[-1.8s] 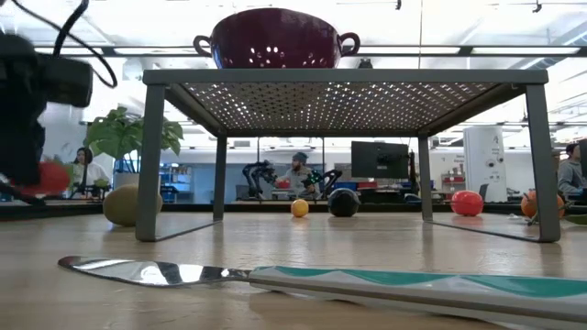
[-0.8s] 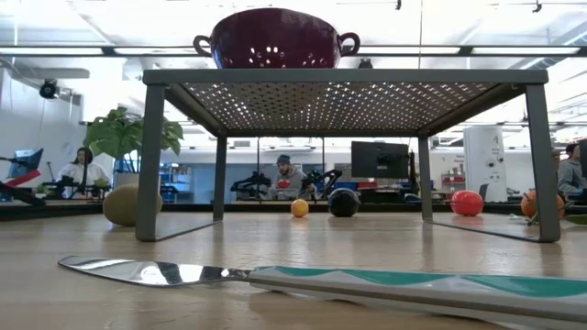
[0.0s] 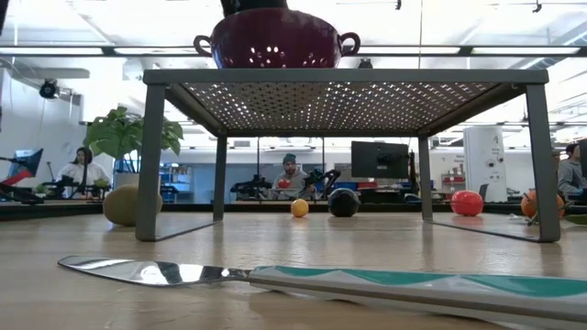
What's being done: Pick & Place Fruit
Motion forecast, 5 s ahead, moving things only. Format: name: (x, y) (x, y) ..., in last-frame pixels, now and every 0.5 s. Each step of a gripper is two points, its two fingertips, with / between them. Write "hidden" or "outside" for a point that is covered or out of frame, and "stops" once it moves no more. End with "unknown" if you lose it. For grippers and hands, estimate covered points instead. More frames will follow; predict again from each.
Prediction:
robot's left gripper: (286, 32)/(290, 23) (285, 54)/(289, 47) (285, 63)/(290, 53) outside outside outside (161, 21)/outside stops
robot's right gripper: outside outside outside outside (507, 27)/(502, 35) (513, 46)/(509, 55) (522, 80)/(521, 86) (527, 109)/(534, 114) (529, 139)/(547, 141) (518, 162)/(543, 162) (532, 192)/(562, 191)

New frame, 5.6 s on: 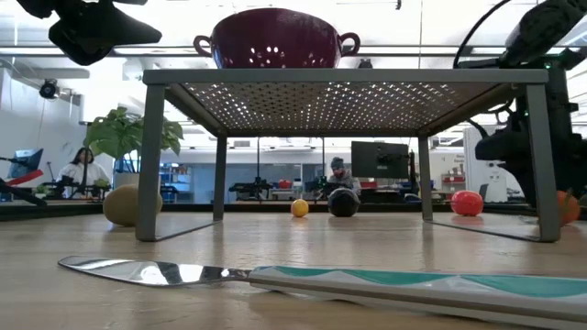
orange with leaf: (559, 207) (562, 198) (549, 148) (509, 97) hidden hidden hidden hidden hidden hidden hidden
robot's left gripper: (160, 21)/outside (160, 21)/outside (159, 29)/outside (160, 29)/outside (172, 3)/outside outside outside outside outside outside outside
robot's right gripper: (541, 213)/(567, 213) (539, 207)/(555, 208) (545, 155)/(557, 155) (488, 87)/(496, 92) outside outside outside outside outside outside outside

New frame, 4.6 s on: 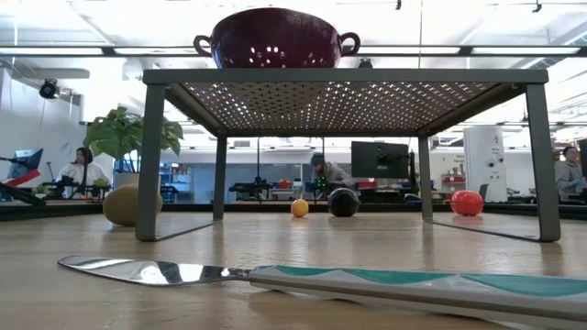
orange with leaf: hidden hidden hidden hidden hidden hidden (272, 0) (260, 4) hidden hidden hidden
robot's left gripper: outside outside outside outside outside outside outside outside (254, 7)/(252, 9) outside/(242, 9) outside
robot's right gripper: outside outside outside outside outside outside outside outside/(433, 2) stops

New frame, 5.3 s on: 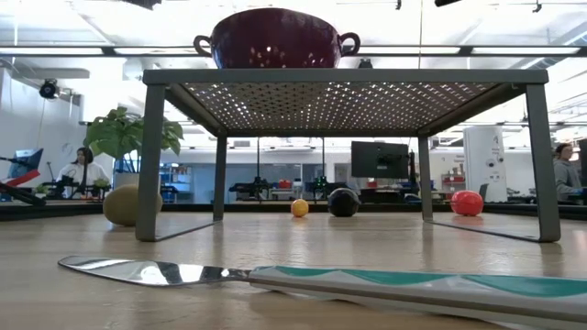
robot's left gripper: (159, 0)/outside (150, 36)/(157, 30) (198, 46)/(208, 39) (265, 88)/(283, 76) (283, 132)/(304, 121) (283, 151)/(306, 143) (284, 173)/(308, 166) (284, 190)/(309, 184) (283, 203)/(308, 199) (285, 205)/(304, 202) (285, 202)/(299, 200)
robot's right gripper: (436, 1)/(435, 6) (426, 28)/(430, 32) (424, 63)/(428, 67) (426, 70)/(430, 73) (436, 92)/(439, 93) (441, 105)/(443, 106) stops

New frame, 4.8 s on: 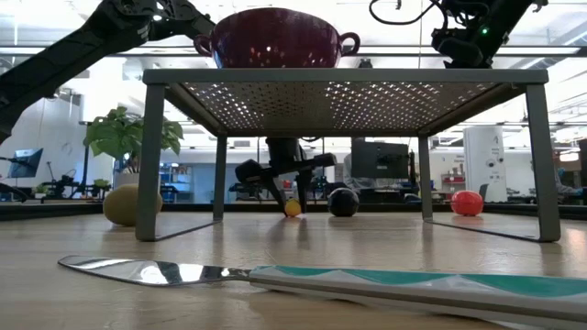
small yellow fruit: (293, 208) hidden hidden (264, 2) (275, 5) hidden hidden hidden hidden hidden hidden
robot's left gripper: (287, 205)/(301, 203) (270, 170)/(283, 168) (264, 65)/(275, 57) outside (286, 15)/(293, 4) (273, 44)/(279, 37) (277, 50)/(286, 37) outside outside outside outside

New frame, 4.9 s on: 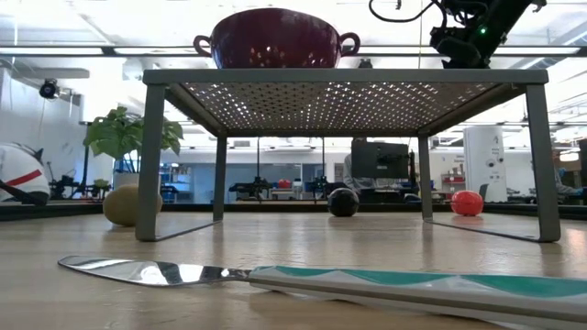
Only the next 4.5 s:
brown kiwi: (132, 205) (132, 205) (132, 205) (132, 205) (132, 205) (132, 205) (128, 205) (113, 206) (112, 206) (103, 201)
robot's left gripper: outside outside (131, 49)/(125, 23) (128, 105)/(135, 93) (131, 134)/(148, 124) (136, 156)/(158, 144) (139, 181)/(162, 174) (124, 197)/(142, 193) (118, 205)/(138, 202) (113, 205)/(128, 202)

